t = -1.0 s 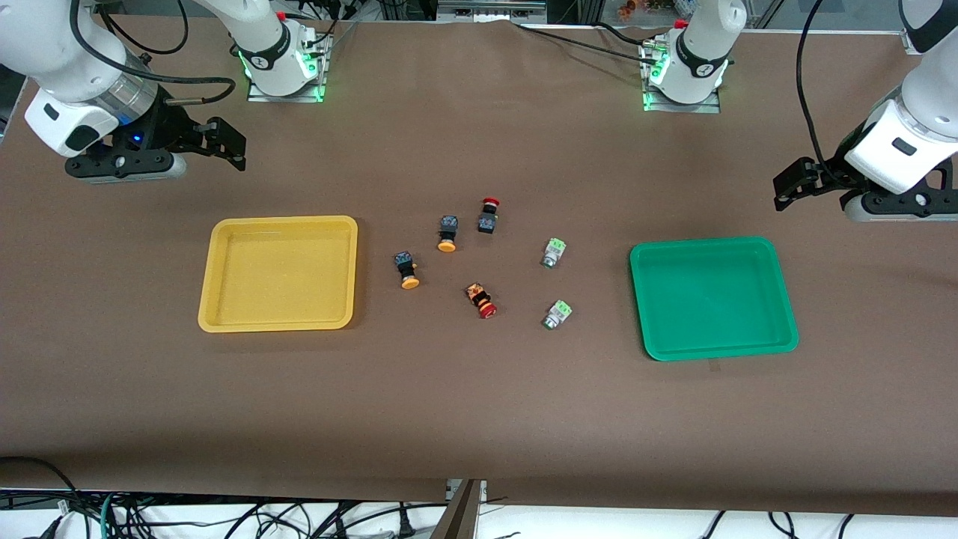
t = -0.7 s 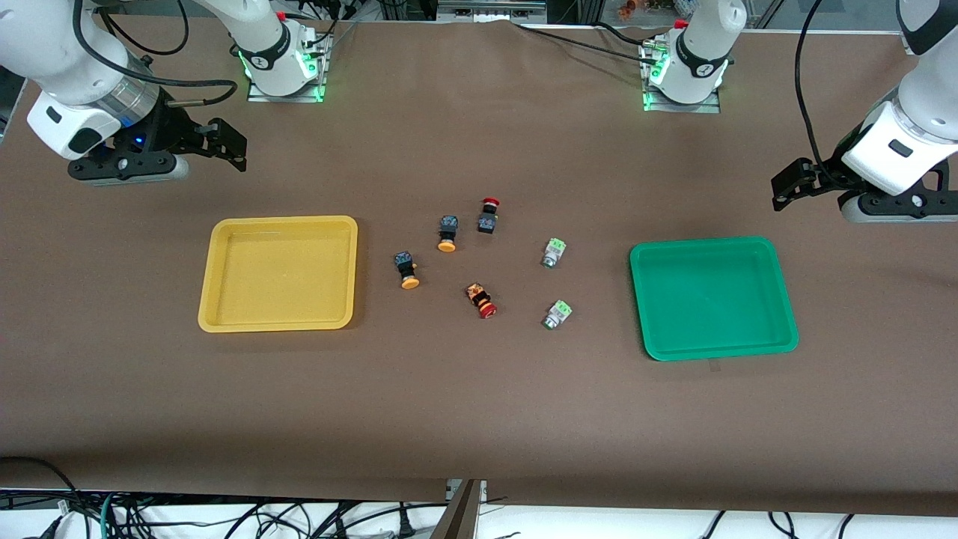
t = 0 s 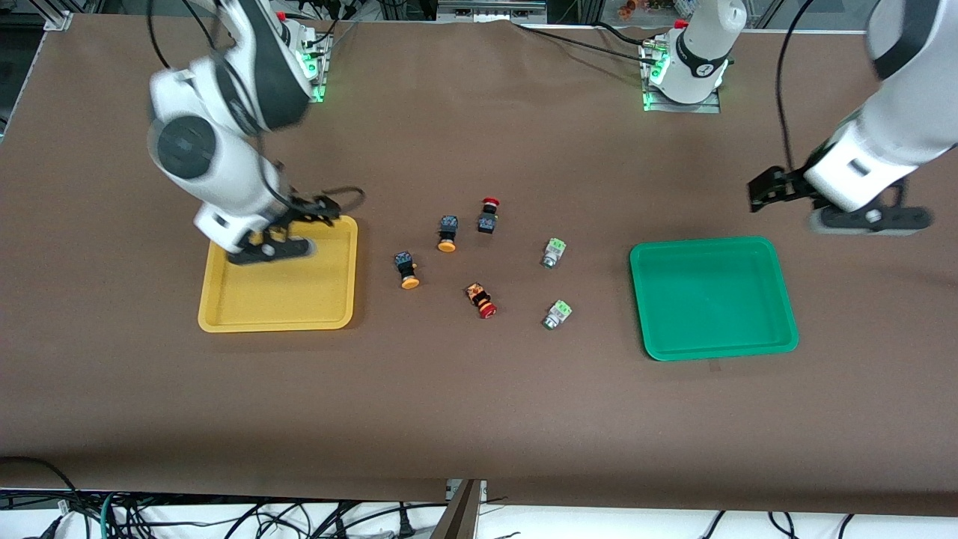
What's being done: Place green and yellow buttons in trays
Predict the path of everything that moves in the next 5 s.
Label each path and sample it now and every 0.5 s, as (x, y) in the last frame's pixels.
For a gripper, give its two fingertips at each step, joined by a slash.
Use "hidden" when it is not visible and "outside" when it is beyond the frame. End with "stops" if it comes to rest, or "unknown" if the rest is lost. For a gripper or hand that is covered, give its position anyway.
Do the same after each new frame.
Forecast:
yellow button with black body: (407, 269) (407, 269) (404, 270) (401, 271) hidden hidden (293, 271) (293, 271) (293, 271) (293, 271) hidden
green button with silver body: (557, 314) (557, 314) hidden hidden hidden hidden (693, 298) stops
robot's left gripper: (750, 207)/(806, 208) (618, 272)/(663, 282) (541, 302)/(579, 317) (547, 311)/(569, 321) (582, 302)/(600, 309) (696, 292)/(712, 301) (665, 279)/(697, 299) (561, 250)/(599, 264) (525, 248)/(562, 258) (533, 251)/(559, 258) (577, 253)/(594, 258)
robot's right gripper: (283, 229)/(330, 224) (362, 262)/(401, 259) (384, 261)/(420, 259) (377, 260)/(394, 259) (285, 269)/(303, 265) (269, 262)/(294, 257) (328, 242)/(362, 243) (410, 219)/(442, 227) (438, 218)/(466, 225) (405, 231)/(421, 235) (324, 246)/(342, 247)

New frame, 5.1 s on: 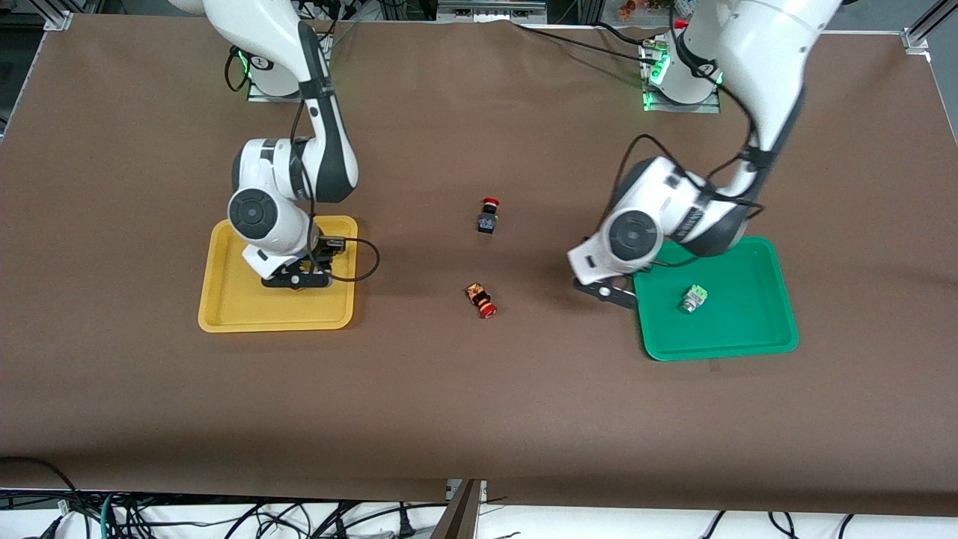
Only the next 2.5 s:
robot's left gripper: (601, 255)/(618, 261) (721, 285)/(737, 295) (725, 293)/(751, 311) (753, 260)/(804, 289) (786, 207)/(845, 216) (777, 193)/(833, 193)
robot's right gripper: (315, 251)/(333, 251) (303, 255)/(339, 255) (283, 244)/(325, 242) (225, 194)/(277, 189) (193, 187)/(248, 181) (174, 192)/(231, 184)

